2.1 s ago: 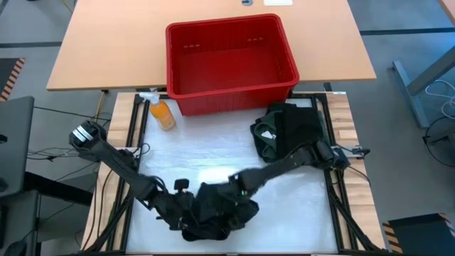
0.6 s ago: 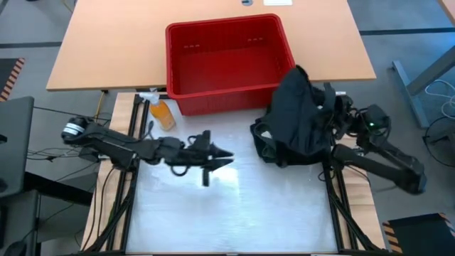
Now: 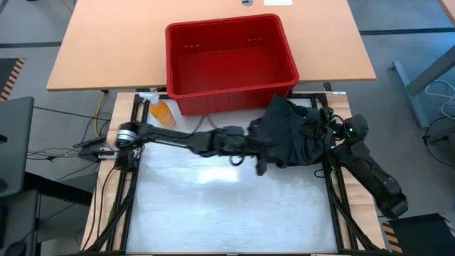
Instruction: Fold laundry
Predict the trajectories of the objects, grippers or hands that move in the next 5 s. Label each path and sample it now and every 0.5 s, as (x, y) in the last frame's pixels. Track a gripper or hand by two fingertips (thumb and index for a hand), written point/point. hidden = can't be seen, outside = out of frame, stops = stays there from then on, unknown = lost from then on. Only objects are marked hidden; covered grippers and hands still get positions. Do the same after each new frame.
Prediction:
dark navy folded garment: (293, 129) (295, 128) (296, 129) (297, 128) (297, 128) (297, 128) (297, 128) (296, 128) (296, 129) (276, 132) (246, 149)
black folded garment: (298, 132) (298, 132) (298, 132) (298, 132) (298, 132) (298, 132) (298, 132) (298, 132) (297, 133) (282, 138) (254, 155)
dark green folded garment: (287, 134) (289, 134) (289, 134) (289, 134) (289, 134) (289, 134) (289, 134) (289, 134) (290, 136) (275, 140) (246, 157)
left gripper: (282, 142)/(281, 151) (296, 125)/(294, 136) (296, 125)/(294, 137) (296, 126)/(293, 138) (296, 124)/(292, 138) (288, 126)/(283, 140) (279, 129)/(275, 142) (273, 133)/(269, 143) (270, 137)/(268, 141) (244, 134)/(243, 137) (215, 144)/(214, 147)
right gripper: (303, 125)/(303, 129) (307, 123)/(307, 127) (316, 114)/(314, 123) (323, 114)/(324, 122) (326, 105)/(328, 111) (319, 110)/(322, 117) (312, 114)/(317, 122) (303, 119)/(309, 129) (294, 131)/(297, 136) (272, 137)/(275, 141) (248, 149)/(252, 154)

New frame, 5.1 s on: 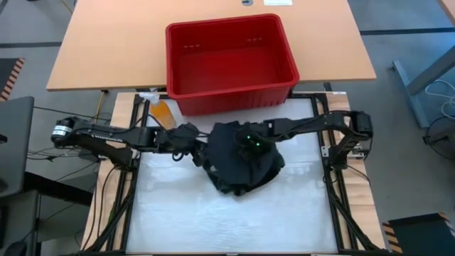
dark navy folded garment: (240, 153) (237, 154) (237, 154) (238, 157) (239, 158) (242, 158) (238, 135) (231, 96) (226, 62) (229, 48) (227, 63)
black folded garment: (247, 159) (245, 160) (245, 161) (245, 161) (245, 161) (246, 161) (242, 138) (234, 100) (229, 66) (232, 52) (231, 66)
left gripper: (209, 146)/(208, 150) (204, 145)/(198, 158) (208, 154)/(205, 163) (218, 157)/(217, 169) (226, 157)/(224, 168) (230, 157)/(229, 163) (226, 135)/(225, 140) (215, 100)/(216, 105) (209, 69)/(210, 73) (220, 51)/(220, 55) (217, 59)/(213, 67)
right gripper: (243, 152)/(247, 156) (255, 136)/(263, 144) (262, 135)/(270, 146) (259, 142)/(264, 156) (255, 147)/(259, 159) (254, 149)/(256, 156) (252, 128)/(254, 133) (251, 92)/(252, 97) (249, 61)/(250, 65) (242, 47)/(243, 51) (240, 55)/(244, 63)

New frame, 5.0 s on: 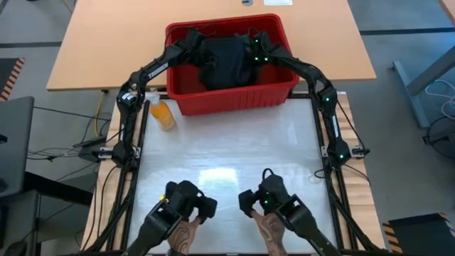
left gripper: (217, 59)/(213, 67) (209, 50)/(203, 63) (213, 49)/(209, 62) (216, 77)/(216, 93) (202, 123)/(204, 135) (186, 129)/(188, 137) (181, 134)/(183, 139) (179, 141)/(180, 143) stops
right gripper: (240, 55)/(244, 63) (250, 47)/(255, 60) (245, 47)/(249, 58) (238, 83)/(240, 94) (242, 134)/(240, 145) (255, 145)/(255, 149) (266, 144)/(266, 146) (275, 143)/(275, 144) stops
hand on the left: (201, 215)/(183, 203) (191, 212)/(165, 201) (196, 235)/(171, 218) outside outside outside outside outside outside outside outside
hand on the right: (251, 210)/(268, 196) (261, 204)/(287, 192) (266, 226)/(291, 209) outside outside outside outside outside outside outside outside

